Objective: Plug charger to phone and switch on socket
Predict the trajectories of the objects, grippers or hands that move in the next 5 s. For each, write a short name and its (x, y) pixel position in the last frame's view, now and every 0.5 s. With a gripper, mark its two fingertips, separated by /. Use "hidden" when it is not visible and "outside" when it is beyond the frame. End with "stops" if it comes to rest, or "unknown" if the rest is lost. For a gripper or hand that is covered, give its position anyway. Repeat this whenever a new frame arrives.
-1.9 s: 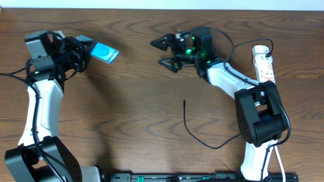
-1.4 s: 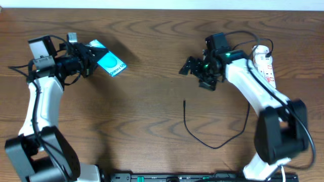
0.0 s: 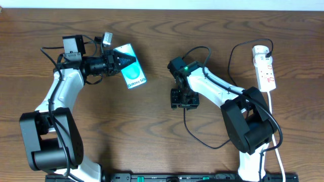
blue-screened smartphone: (130, 66) (130, 66) (130, 66) (126, 65) (120, 62) (115, 58) (115, 53) (119, 51) (121, 48) stops
black charging cable: (249, 109) (249, 109) (249, 109) (249, 109) (238, 107) (228, 104) (221, 100) (218, 99) stops
robot's left gripper: (135, 60)/(135, 60) (135, 60)/(135, 60) (135, 60)/(135, 60) (130, 59)/(130, 58) (125, 57)/(125, 57) (121, 52)/(121, 52) (119, 46)/(119, 46) (129, 45)/(129, 45) (128, 41)/(128, 41) stops
robot's right gripper: (174, 108)/(186, 109) (176, 108)/(185, 109) (181, 108)/(181, 108) (184, 106)/(184, 106) (163, 89)/(163, 89) (152, 90)/(152, 90) (141, 87)/(141, 87) (136, 86)/(136, 86) (136, 87)/(136, 87) (134, 83)/(134, 83) (136, 81)/(136, 81)

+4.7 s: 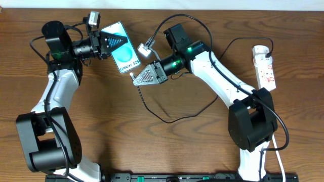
robot's left gripper: (127, 41)/(127, 40) (127, 41)/(127, 40) (127, 41)/(127, 40) (127, 41)/(127, 40) (127, 41)/(127, 40) (127, 41)/(127, 40) (127, 41)/(127, 40) (127, 41)/(127, 40) (129, 40)/(129, 40) (129, 38)/(129, 38) (134, 42)/(134, 42)
robot's right gripper: (135, 83)/(135, 83) (136, 81)/(136, 81) (136, 79)/(136, 79) (135, 79)/(135, 79) (135, 79)/(135, 79) (134, 80)/(134, 80) (134, 79)/(134, 79) (135, 79)/(135, 79) (135, 77)/(135, 77) (134, 73)/(134, 73) (135, 71)/(137, 69)

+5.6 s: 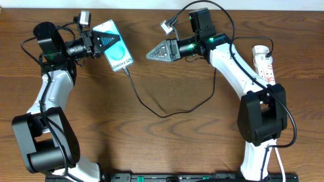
blue-screened smartphone: (113, 45) (116, 67) (114, 89) (112, 98) (113, 103) (116, 102) (117, 102) (118, 103) stops
black charging cable: (210, 97) (210, 105) (210, 112) (210, 114) (209, 116) (213, 118) (213, 118) (214, 118) (214, 119) stops
robot's left gripper: (120, 38)/(120, 38) (120, 61)/(120, 61) (115, 85)/(115, 85) (112, 94)/(112, 94) (113, 100)/(113, 100) (112, 102)/(115, 99) (112, 103)/(115, 100) (112, 105)/(116, 101) (110, 107)/(116, 102) (110, 109)/(115, 104) (110, 110)/(115, 105)
robot's right gripper: (148, 56)/(153, 57) (158, 61)/(171, 66) (160, 65)/(174, 69) (157, 67)/(172, 71) (155, 69)/(170, 72) stops

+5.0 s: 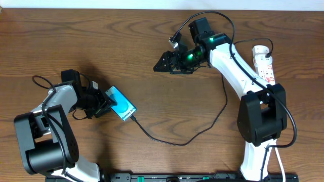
robot's left gripper: (110, 110)/(115, 105) (95, 92)/(106, 85) (94, 93)/(106, 87) (94, 94)/(106, 87) (94, 95)/(105, 88) stops
robot's right gripper: (155, 69)/(170, 72) (195, 62)/(216, 69) (276, 38)/(297, 57) (272, 51)/(288, 64) (264, 55)/(282, 64) (255, 57)/(273, 63) (257, 55)/(276, 63) (252, 58)/(270, 66) (252, 57)/(270, 67) (251, 56)/(269, 65) (250, 55)/(268, 65)

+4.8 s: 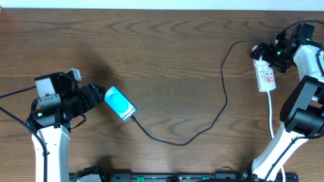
robot's left gripper: (93, 96)/(105, 90) (93, 97)/(105, 90) (93, 97)/(105, 90) (93, 97)/(105, 90) (93, 97)/(105, 90) (90, 108)/(103, 102) (94, 99)/(109, 99) (90, 104)/(106, 104) stops
robot's right gripper: (250, 56)/(268, 65) (251, 55)/(268, 65) (262, 60)/(283, 73) (271, 63)/(295, 79) (271, 64)/(296, 79) (271, 64)/(296, 79) (271, 64)/(296, 79) (271, 64)/(296, 79) (271, 64)/(296, 79) (271, 64)/(296, 79) (269, 58)/(296, 70)

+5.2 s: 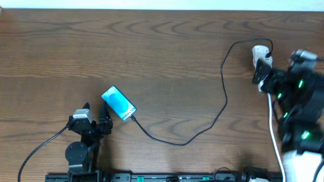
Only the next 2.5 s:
robot's right gripper: (258, 61)/(287, 68) (239, 94)/(269, 94) (235, 103)/(264, 103) stops

